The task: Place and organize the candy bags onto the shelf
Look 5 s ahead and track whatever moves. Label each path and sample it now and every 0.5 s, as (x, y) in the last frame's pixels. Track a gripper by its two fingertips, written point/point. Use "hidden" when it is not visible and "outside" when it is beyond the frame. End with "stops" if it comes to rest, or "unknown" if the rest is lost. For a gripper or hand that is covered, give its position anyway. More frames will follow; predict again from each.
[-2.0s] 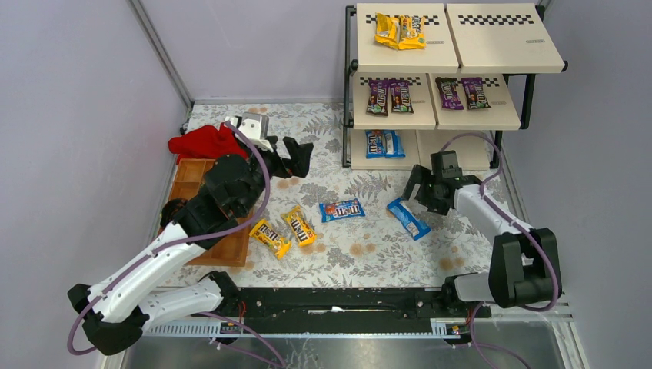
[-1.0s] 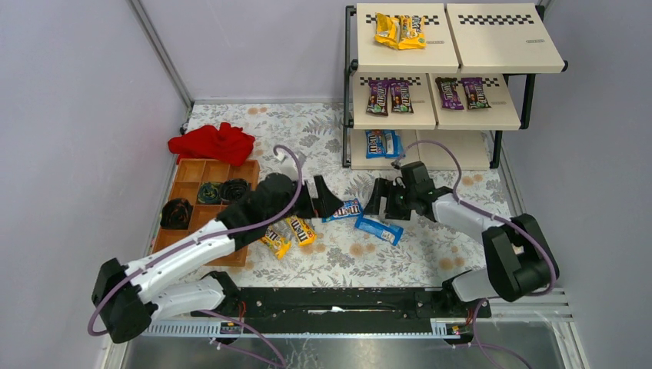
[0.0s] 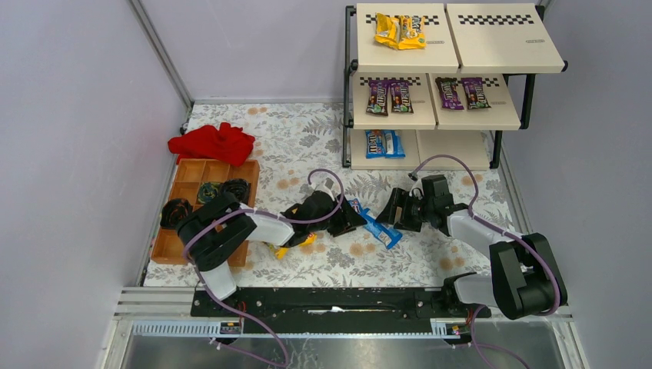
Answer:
blue M&M's candy bag: (380, 228) (380, 228) (380, 228) (374, 222) (352, 213) (332, 206) (323, 202) (323, 201) (322, 202) (341, 193) (335, 182)
robot's left gripper: (356, 227)/(366, 221) (360, 222)/(366, 218) (363, 218)/(363, 217) (363, 207)/(363, 207) (345, 199)/(345, 199) (327, 185)/(327, 185) (318, 192)/(318, 192) (315, 190)/(315, 190) (312, 190)/(316, 182) (301, 184)/(315, 166) (306, 188)/(318, 175)
robot's right gripper: (376, 220)/(393, 225) (377, 221)/(394, 226) (377, 222)/(394, 228) (376, 221)/(395, 226) (356, 228)/(377, 222) (335, 234)/(356, 215) (332, 219)/(344, 207) (337, 219)/(346, 211) (338, 217)/(341, 214) (351, 211)/(354, 209) (343, 202)/(345, 202)

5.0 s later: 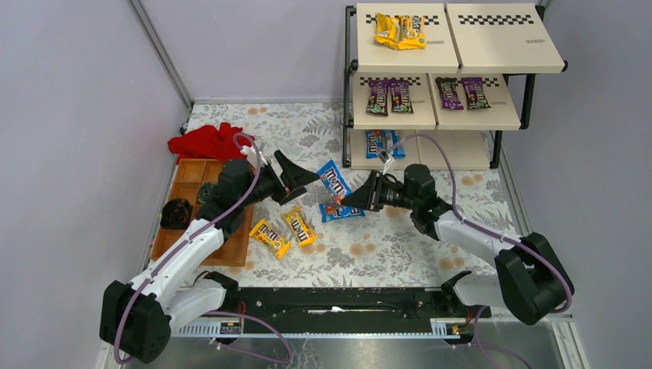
blue M&M's candy bag: (334, 181) (326, 177) (327, 178) (325, 177) (323, 175) (323, 172) (323, 171) (325, 170) (335, 172) (375, 167) (414, 161)
robot's left gripper: (306, 188)/(318, 175) (312, 177)/(315, 167) (313, 174)/(315, 167) (316, 167)/(316, 166) (312, 162)/(312, 162) (311, 159)/(311, 159) (309, 158)/(309, 158) (308, 156)/(308, 156) (301, 170)/(303, 158) (293, 149)/(310, 138) (288, 114)/(309, 108)
robot's right gripper: (342, 201)/(343, 202) (335, 195)/(334, 196) (336, 197)/(336, 198) (337, 199)/(336, 200) (340, 195)/(338, 202) (331, 193)/(333, 200) (335, 185)/(331, 189) (334, 185)/(332, 186) (341, 185)/(341, 185) (403, 186)/(403, 187) (440, 175)/(440, 176)

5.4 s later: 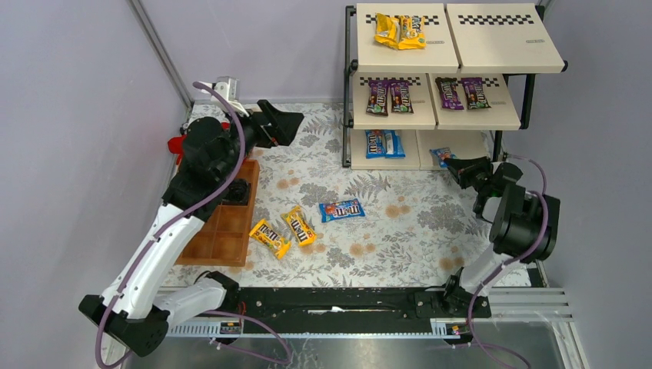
blue M&M's candy bag: (444, 157) (441, 152) (438, 148) (435, 143) stops
blue M&M's candy bag: (341, 210) (341, 210) (341, 210) (341, 210) (341, 210) (341, 210) (341, 210) (343, 210) (348, 210) (350, 205) (348, 189)
robot's left gripper: (275, 113)/(302, 113) (274, 114)/(303, 116) (275, 117)/(304, 119) (275, 118)/(304, 120) (276, 118)/(305, 119) (296, 151)/(320, 149) (310, 208)/(325, 204) (320, 209)/(333, 203) (329, 204)/(336, 201) (334, 202)/(334, 202) (335, 178)/(335, 178)
robot's right gripper: (445, 159)/(445, 160) (437, 147)/(437, 149) (436, 148)/(437, 151) (434, 144)/(435, 153) (422, 170)/(431, 185) (375, 193)/(390, 199) (371, 202)/(385, 208) (370, 205)/(383, 210) (375, 200)/(387, 203) (375, 205)/(387, 209) (361, 206)/(369, 206)

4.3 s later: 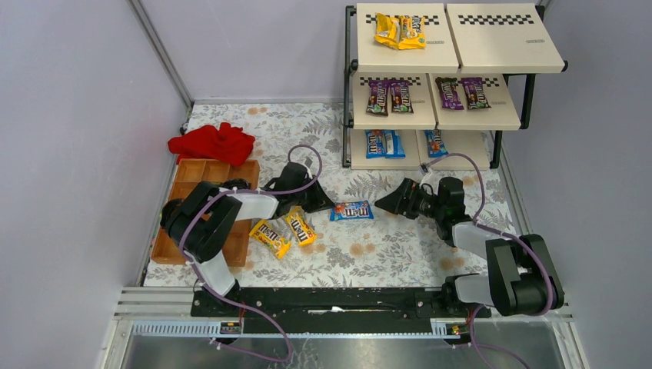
blue M&M's candy bag: (351, 211) (349, 195) (347, 182) (350, 188) (355, 191) (359, 191) (359, 186) (377, 176) (395, 165) (441, 160) (464, 153)
robot's left gripper: (334, 205)/(334, 204) (335, 185)/(335, 185) (337, 174)/(337, 174) (337, 179)/(337, 179) (341, 182)/(341, 182) (337, 175)/(337, 175) (333, 172)/(333, 172) (328, 166)/(330, 169) (301, 134)/(321, 134) (291, 131)/(315, 131) (288, 134)/(316, 137)
robot's right gripper: (375, 203)/(388, 206) (369, 208)/(380, 211) (355, 202)/(358, 197) (357, 200)/(348, 191) (370, 202)/(355, 189) (369, 204)/(359, 192) (365, 198)/(362, 192) (362, 189)/(362, 188) (393, 167)/(394, 169) (449, 166)/(450, 169) (468, 153)/(468, 156)

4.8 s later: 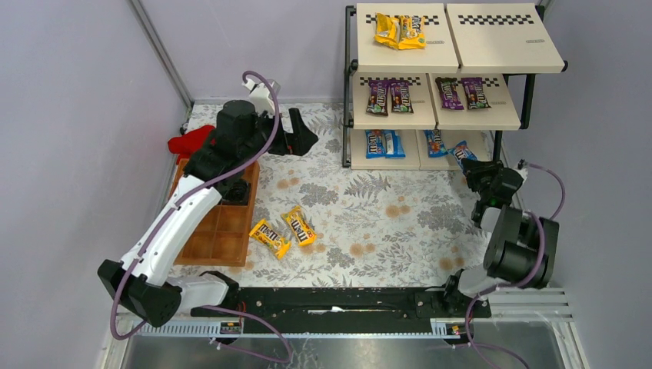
blue M&M's candy bag: (465, 155) (462, 148) (460, 141) (456, 139) stops
yellow M&M's candy bag: (298, 226) (298, 226) (298, 226) (298, 226) (298, 226) (298, 226) (298, 226) (298, 226) (298, 226) (305, 223) (324, 214)
robot's left gripper: (289, 134)/(317, 136) (288, 134)/(316, 137) (290, 137)/(318, 140) (290, 138)/(318, 141) (291, 139)/(319, 142) (292, 139)/(320, 142) (290, 139)/(318, 142) (287, 156)/(315, 156) (278, 199)/(304, 194) (282, 197)/(308, 192) (297, 209)/(318, 201)
robot's right gripper: (464, 159)/(465, 162) (468, 137)/(469, 140) (457, 130)/(458, 132) (453, 136)/(454, 139) (450, 132)/(453, 145) (453, 138)/(458, 158) (415, 173)/(430, 190) (335, 214)/(352, 218) (306, 235)/(314, 241) (312, 236)/(313, 237) (340, 223)/(340, 223)

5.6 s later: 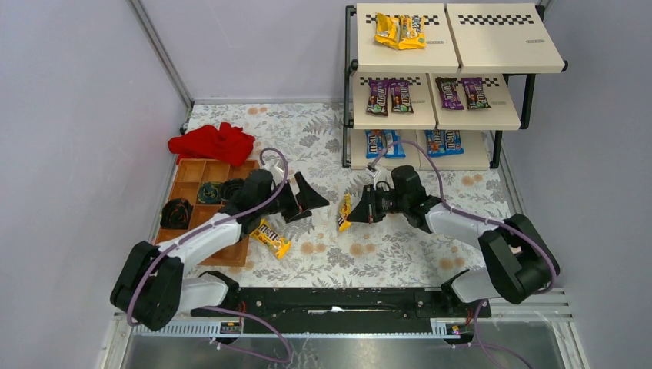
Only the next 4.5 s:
yellow M&M's candy bag: (344, 212) (340, 207) (330, 218) (324, 227) (322, 223) (318, 208) (320, 196) (320, 189) (332, 180) (369, 156)
robot's left gripper: (312, 212)/(328, 202) (318, 195)/(328, 192) (325, 192)/(327, 198) (326, 212)/(313, 219) (318, 215)/(311, 218) (315, 202)/(314, 203) (318, 189)/(318, 189) (316, 182)/(316, 181) (304, 177)/(308, 172) (270, 150)/(290, 146)
robot's right gripper: (348, 218)/(348, 218) (343, 211)/(343, 211) (334, 233)/(334, 233) (335, 233)/(335, 233) (338, 226)/(338, 226) (337, 217)/(339, 208) (328, 210)/(329, 206) (324, 194)/(324, 194) (331, 185)/(331, 187) (370, 176)/(371, 178)

